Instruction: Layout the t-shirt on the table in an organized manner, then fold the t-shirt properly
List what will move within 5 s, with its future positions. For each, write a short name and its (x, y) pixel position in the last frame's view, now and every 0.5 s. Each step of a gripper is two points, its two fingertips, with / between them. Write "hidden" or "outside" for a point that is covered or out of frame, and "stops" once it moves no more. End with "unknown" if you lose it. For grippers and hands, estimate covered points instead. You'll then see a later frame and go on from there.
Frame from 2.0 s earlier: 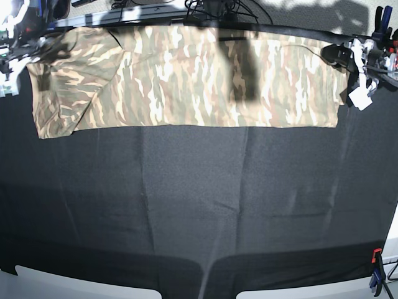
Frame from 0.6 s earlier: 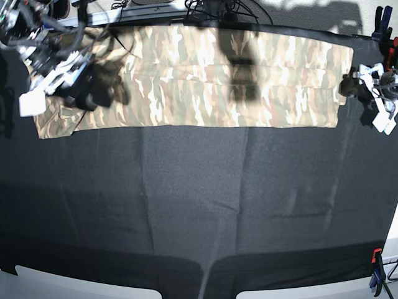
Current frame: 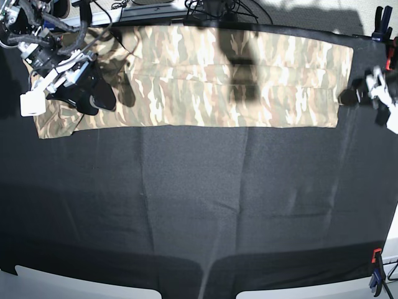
camouflage t-shirt: (185, 81) (185, 81) (185, 81) (189, 82) (205, 85) (221, 88) (219, 88) (210, 86) stops
robot's left gripper: (348, 91)/(340, 92) (329, 87)/(323, 88) (323, 84)/(317, 84) (325, 90)/(324, 90) (378, 128)/(377, 128) (372, 131)/(370, 131) (299, 123)/(298, 122) (279, 111)/(277, 110) (263, 105)/(261, 104) (263, 107)/(253, 100) (291, 142)/(277, 135)

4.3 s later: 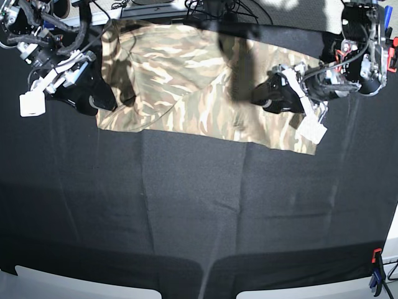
camouflage t-shirt: (208, 86) (209, 86) (210, 86) (211, 87) (211, 87) (211, 87) (212, 87) (214, 87) (215, 90) (203, 100) (143, 132)
robot's left gripper: (263, 107)/(253, 100) (280, 136)/(267, 128) (271, 145)/(257, 137) (248, 130)/(235, 122) (240, 138)/(226, 131) (240, 138)/(226, 131) (240, 138)/(226, 131) (240, 138)/(226, 131) (240, 138)/(226, 131) (235, 143)/(221, 136) (234, 143)/(220, 135)
robot's right gripper: (110, 106)/(94, 113) (107, 105)/(92, 111) (108, 105)/(92, 111) (108, 104)/(92, 111) (81, 105)/(62, 108) (79, 102)/(57, 102) (107, 116)/(91, 113) (144, 113)/(128, 114) (151, 107)/(148, 108) (128, 127)/(127, 127) (45, 178)/(43, 178)

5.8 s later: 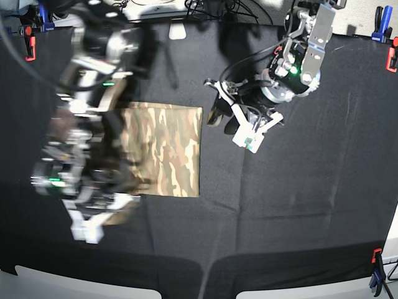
camouflage t-shirt: (139, 154) (149, 156) (151, 156) (151, 156) (151, 156) (152, 156) (152, 156) (153, 155) (154, 154) (163, 157) (174, 155)
robot's left gripper: (223, 132)/(209, 124) (224, 131)/(210, 124) (224, 130)/(210, 123) (224, 129)/(210, 122) (224, 129)/(210, 122) (236, 122)/(222, 114) (263, 128)/(249, 122) (177, 140)/(163, 126) (161, 127)/(149, 117) (209, 146)/(197, 137) (243, 167)/(232, 157)
robot's right gripper: (113, 202)/(111, 201) (148, 209)/(146, 209) (173, 220)/(160, 218) (172, 241)/(158, 242) (107, 174)/(95, 174) (198, 179)/(186, 183) (191, 202)/(178, 207) (144, 220)/(132, 222) (146, 195)/(135, 196) (124, 174)/(114, 175) (148, 144)/(138, 144)

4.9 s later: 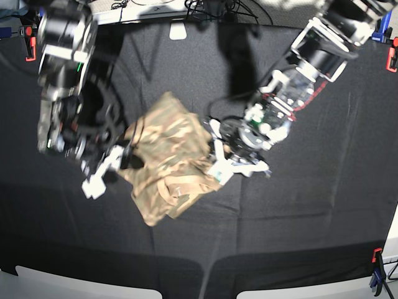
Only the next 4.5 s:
camouflage t-shirt: (172, 158) (185, 142) (190, 135) stops
robot's left gripper: (236, 164)/(226, 154) (268, 166)/(257, 157) (278, 171)/(268, 162) (262, 190)/(250, 180) (242, 177)/(229, 166) (298, 197)/(282, 193) (334, 133)/(320, 129) (341, 65)/(326, 57) outside outside
robot's right gripper: (140, 151)/(131, 151) (167, 122)/(157, 125) (165, 135)/(153, 140) (167, 164)/(154, 169) (164, 214)/(151, 218) (164, 211)/(152, 216) (146, 150)/(133, 158) (111, 78)/(96, 85) outside outside

